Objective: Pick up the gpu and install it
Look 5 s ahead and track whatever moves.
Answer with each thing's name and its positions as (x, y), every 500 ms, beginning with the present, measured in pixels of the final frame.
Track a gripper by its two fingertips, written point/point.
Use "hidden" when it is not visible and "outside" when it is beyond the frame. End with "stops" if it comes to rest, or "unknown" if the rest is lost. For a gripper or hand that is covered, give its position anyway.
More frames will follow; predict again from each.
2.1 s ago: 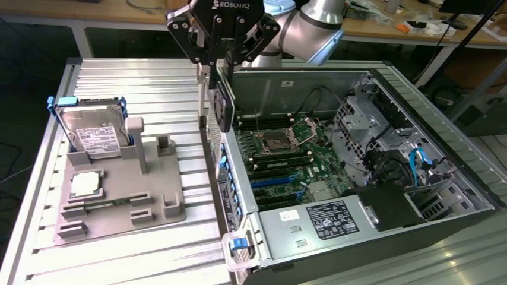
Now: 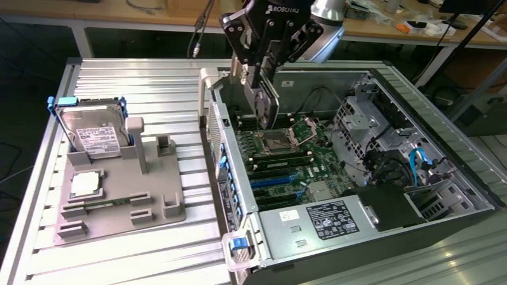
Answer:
graphics card: (258, 93) (267, 91) (275, 91) (284, 90) (288, 90) (296, 90) (305, 89) (310, 89) (313, 90) (316, 91) (318, 91)
gripper: (264, 83)/(253, 83) (274, 82)/(263, 83) (284, 82)/(273, 83) (290, 82)/(280, 83) (295, 82)/(285, 83) (302, 81)/(293, 83) (311, 81)/(302, 83) (317, 82)/(308, 83) (321, 82)/(311, 83) (324, 83)/(315, 83) (326, 83)/(317, 84)

